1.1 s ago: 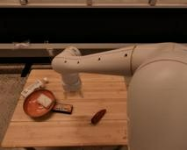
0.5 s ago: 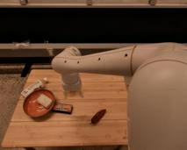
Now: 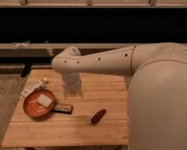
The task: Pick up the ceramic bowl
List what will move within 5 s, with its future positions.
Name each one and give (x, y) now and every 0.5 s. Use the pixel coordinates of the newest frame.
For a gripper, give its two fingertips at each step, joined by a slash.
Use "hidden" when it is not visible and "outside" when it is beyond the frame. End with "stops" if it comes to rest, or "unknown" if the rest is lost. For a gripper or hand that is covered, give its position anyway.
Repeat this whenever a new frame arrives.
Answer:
robot's right gripper: (66, 98)/(84, 96) (66, 98)/(84, 96) (66, 98)/(84, 96) (52, 100)/(70, 96) (40, 106)/(57, 101) (42, 107)/(59, 102) (43, 107)/(60, 103) (46, 106)/(60, 103) (55, 103)/(58, 102) (55, 100)/(56, 100) (54, 96)/(56, 96)

